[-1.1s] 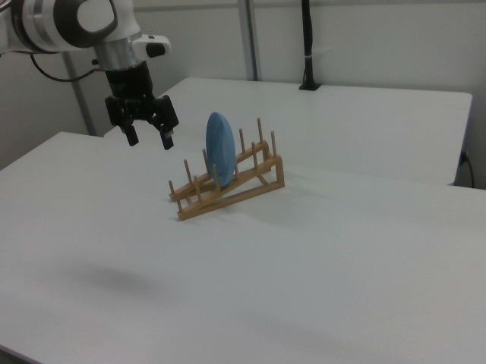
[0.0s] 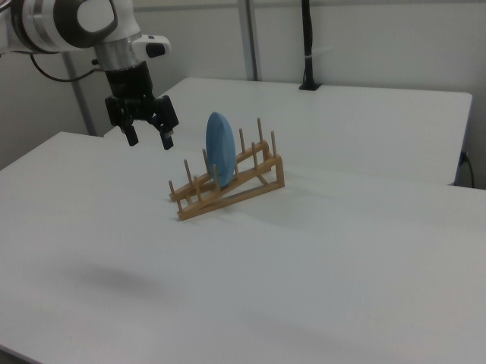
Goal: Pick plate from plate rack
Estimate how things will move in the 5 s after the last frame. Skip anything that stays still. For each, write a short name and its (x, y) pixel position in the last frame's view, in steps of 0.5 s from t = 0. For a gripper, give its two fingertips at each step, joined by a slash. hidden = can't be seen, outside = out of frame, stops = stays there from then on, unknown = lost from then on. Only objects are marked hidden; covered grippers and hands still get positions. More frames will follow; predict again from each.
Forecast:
blue plate: (220, 149) (220, 149) (220, 149) (220, 149) (220, 149) (220, 149) (221, 149) (220, 147) (218, 139) (223, 121) (213, 131)
gripper: (170, 148)/(138, 145) (170, 148)/(138, 145) (171, 148)/(139, 146) (195, 135)/(164, 133) (218, 134)/(189, 132) (232, 142)/(210, 141) (235, 146)/(223, 145) (237, 140)/(229, 140) (237, 139)/(235, 139) (241, 121)/(239, 121) (241, 125)/(239, 125)

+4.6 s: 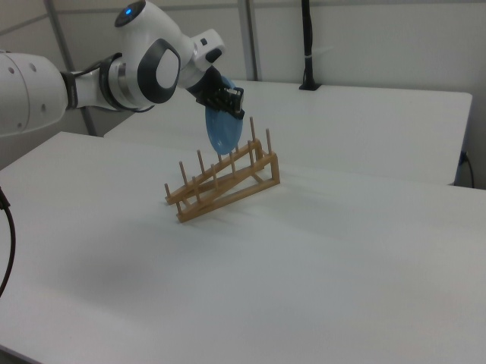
blue plate: (224, 116) (210, 135) (195, 160) (177, 199) (159, 237) (150, 257) (144, 272) (141, 281) stops
gripper: (243, 116)/(240, 116) (238, 128)/(236, 128) (224, 156)/(222, 156) (210, 194)/(207, 194) (200, 232)/(197, 232) (192, 256)/(189, 256) (194, 264)/(182, 264) (211, 235)/(180, 236) (196, 186)/(158, 189) (177, 156)/(140, 159) (175, 135)/(143, 134)

